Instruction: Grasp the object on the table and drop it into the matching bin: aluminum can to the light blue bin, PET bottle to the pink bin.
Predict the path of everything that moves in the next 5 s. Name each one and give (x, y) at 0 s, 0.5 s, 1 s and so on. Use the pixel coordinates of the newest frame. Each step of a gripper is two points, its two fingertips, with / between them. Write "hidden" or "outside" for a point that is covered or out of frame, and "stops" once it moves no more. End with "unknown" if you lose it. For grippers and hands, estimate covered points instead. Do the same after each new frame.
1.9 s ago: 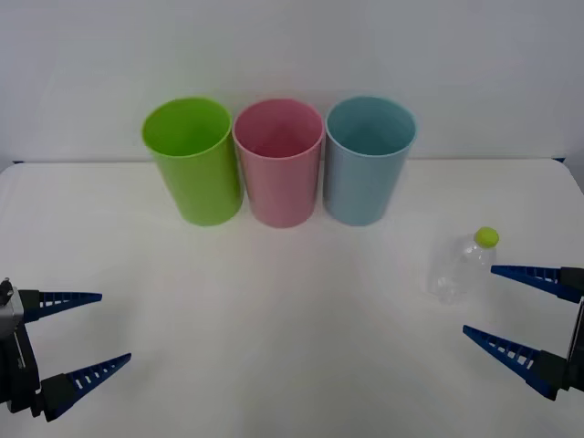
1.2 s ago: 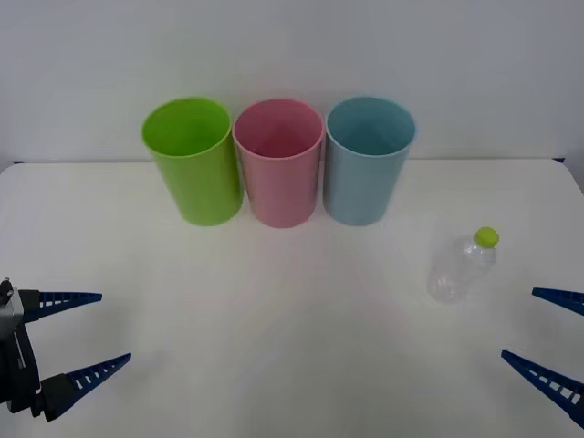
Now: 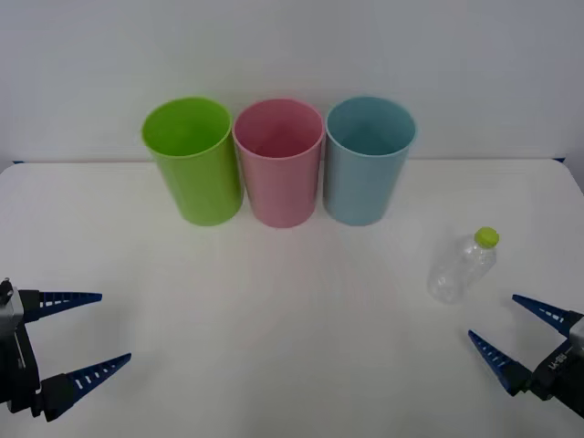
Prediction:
clear PET bottle with green cap: (463, 267) (463, 267) (463, 267) (463, 267) (463, 267) (466, 266) (463, 260) (473, 250) (501, 219) (489, 166) (426, 106)
robot's right gripper: (474, 332)/(515, 299) (448, 306)/(491, 279) (441, 297)/(485, 273) (429, 279)/(474, 259) (424, 274)/(468, 256) (432, 268)/(460, 257) (444, 262)/(446, 261) (448, 251)/(450, 250) (474, 230)/(477, 228) (469, 166)/(471, 164) (402, 100)/(404, 98)

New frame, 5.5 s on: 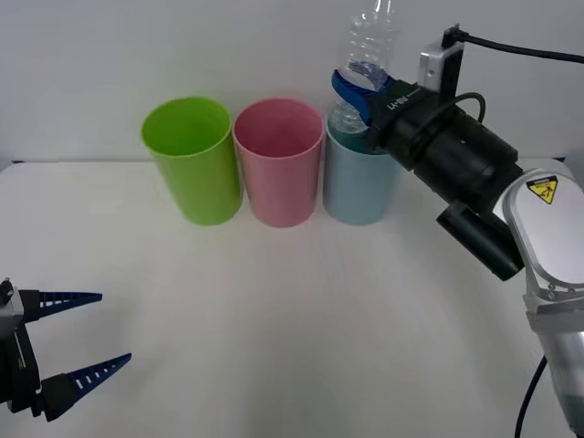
clear PET bottle with green cap: (367, 51) (317, 47) (284, 47) (279, 68) (278, 116) (281, 158) (285, 153) (276, 155) stops
robot's right gripper: (340, 63)/(342, 62) (288, 55)/(291, 54) (268, 57)/(271, 56) (261, 62)/(273, 57) (243, 70)/(294, 51) (243, 69)/(294, 50) (274, 73)/(322, 49) (344, 135)/(385, 102) (396, 219)/(429, 179) (438, 268)/(465, 220) (455, 283)/(480, 233)

